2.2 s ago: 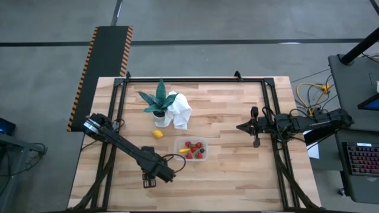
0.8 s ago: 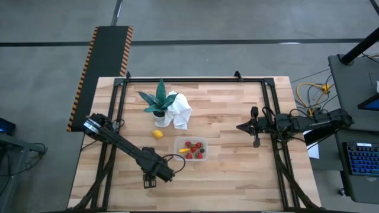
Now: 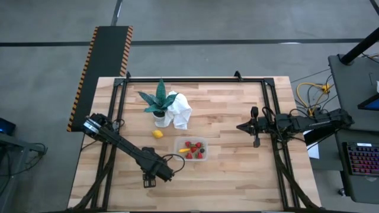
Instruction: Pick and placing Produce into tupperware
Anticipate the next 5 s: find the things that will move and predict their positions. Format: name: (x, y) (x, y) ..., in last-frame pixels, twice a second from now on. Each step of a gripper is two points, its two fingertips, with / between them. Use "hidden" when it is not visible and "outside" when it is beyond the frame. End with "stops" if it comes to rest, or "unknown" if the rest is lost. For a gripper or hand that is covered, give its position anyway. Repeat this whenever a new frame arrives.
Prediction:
robot's left gripper: (150, 168)/(150, 175) (150, 168)/(150, 174) (150, 170)/(150, 173) (154, 166)/(154, 169) (160, 157)/(160, 159) (173, 146)/(173, 148) (185, 143)/(185, 146) (186, 144)/(186, 146) (187, 142)/(186, 147) (186, 141)/(184, 145) (173, 138)/(172, 143)

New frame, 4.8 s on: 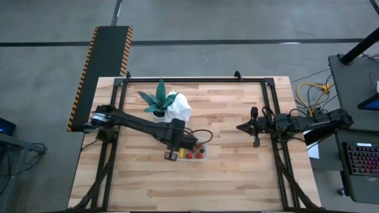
robot's left gripper: (179, 138)/(178, 143) (168, 135)/(167, 140) (159, 133)/(158, 140) (159, 132)/(157, 140) (159, 129)/(157, 138) (159, 130)/(157, 138) (160, 131)/(158, 139) stops

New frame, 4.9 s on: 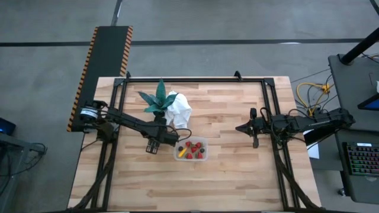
robot's left gripper: (160, 132)/(158, 139) (168, 130)/(166, 137) (180, 135)/(177, 142) (186, 142)/(184, 149) (188, 142)/(184, 150) (190, 142)/(186, 150) (193, 141)/(189, 152) (167, 135)/(165, 146) (175, 126)/(174, 137) (151, 112)/(151, 123) (151, 127)/(149, 138)

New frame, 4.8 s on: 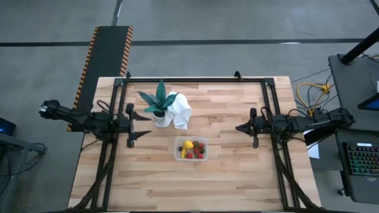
robot's left gripper: (151, 119)/(151, 130) (150, 123)/(149, 133) (147, 120)/(147, 130) (148, 120)/(148, 130) (152, 124)/(151, 134) (148, 124)/(147, 133) (148, 126)/(147, 131) (148, 125)/(148, 125) (148, 125)/(148, 125) (148, 125)/(148, 125) (150, 128)/(150, 128)
robot's right gripper: (235, 128)/(235, 128) (240, 123)/(240, 123) (245, 123)/(245, 123) (243, 132)/(242, 132) (240, 132)/(240, 132) (240, 131)/(240, 131) (240, 128)/(240, 128) (239, 124)/(239, 124) stops

